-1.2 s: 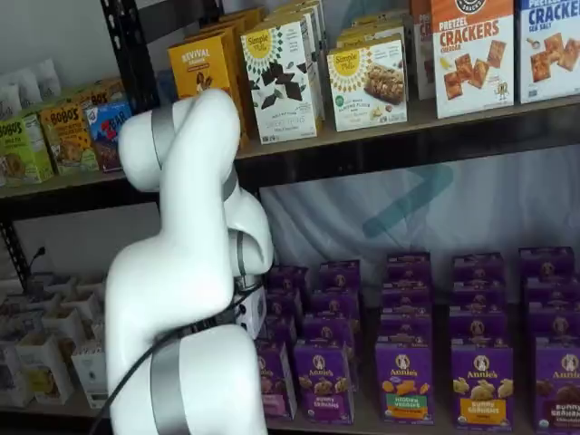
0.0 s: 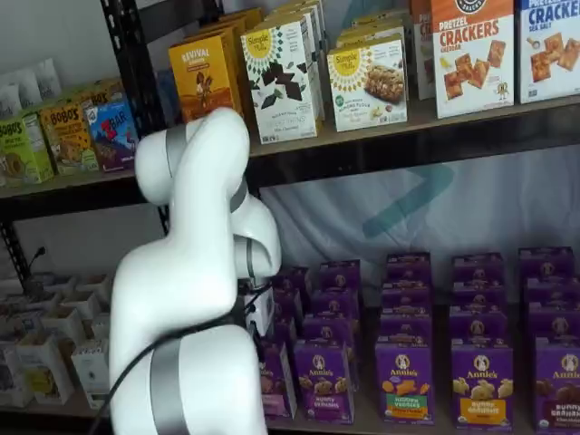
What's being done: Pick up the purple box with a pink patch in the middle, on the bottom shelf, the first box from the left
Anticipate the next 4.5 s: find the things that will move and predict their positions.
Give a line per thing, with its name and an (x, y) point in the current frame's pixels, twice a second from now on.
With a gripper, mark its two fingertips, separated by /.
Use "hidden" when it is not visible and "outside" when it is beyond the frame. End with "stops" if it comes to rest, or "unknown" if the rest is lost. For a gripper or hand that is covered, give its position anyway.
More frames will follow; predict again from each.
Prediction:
gripper: (260, 358)/(270, 331) (264, 359)/(274, 333) (268, 362)/(277, 337) (269, 373)/(278, 347) (268, 377)/(276, 355) (268, 378)/(275, 359) (269, 376)/(275, 360) (269, 377)/(274, 363) (269, 376)/(273, 366) (264, 378)/(268, 367)

